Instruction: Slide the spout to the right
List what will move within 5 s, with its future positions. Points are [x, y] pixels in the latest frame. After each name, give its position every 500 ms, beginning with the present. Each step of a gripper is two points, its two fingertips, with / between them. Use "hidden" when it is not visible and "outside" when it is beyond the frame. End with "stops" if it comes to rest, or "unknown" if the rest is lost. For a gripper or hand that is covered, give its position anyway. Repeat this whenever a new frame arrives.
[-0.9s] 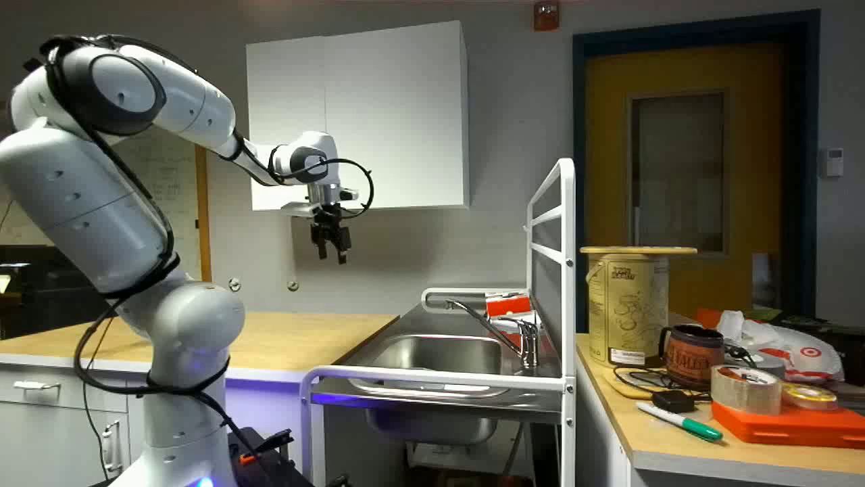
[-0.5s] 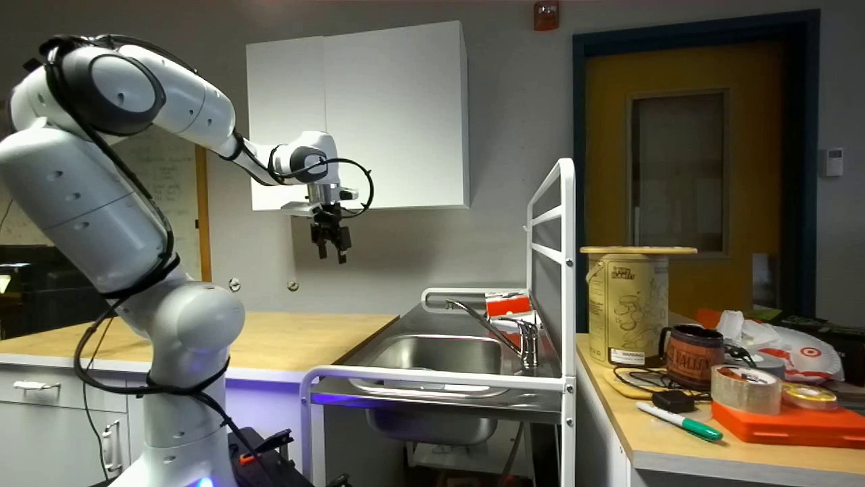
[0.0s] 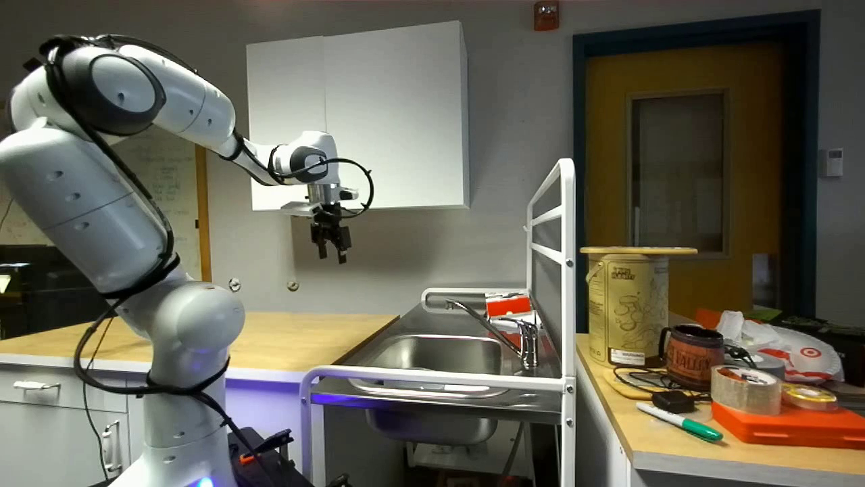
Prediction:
gripper: [343, 262]/[324, 258] [343, 262]/[324, 258] [356, 264]/[339, 260] [392, 268]/[380, 266] [419, 269]/[414, 264] [440, 273]/[442, 266] [453, 295]/[459, 288] [456, 306]/[464, 299] [460, 311]/[466, 306] [464, 313]/[465, 312] [463, 315]/[463, 315]

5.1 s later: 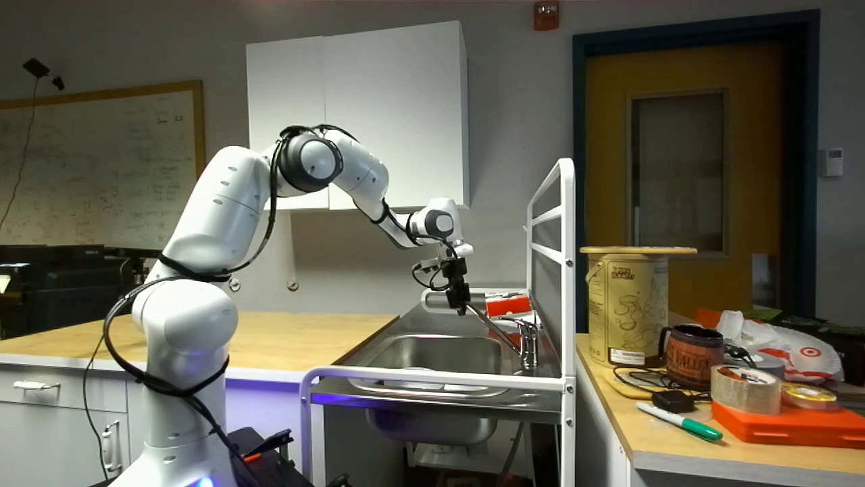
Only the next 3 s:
gripper: [463, 316]/[463, 316] [464, 324]/[464, 323] [467, 327]/[467, 327] [469, 331]/[470, 330] [466, 334]/[466, 333] stops

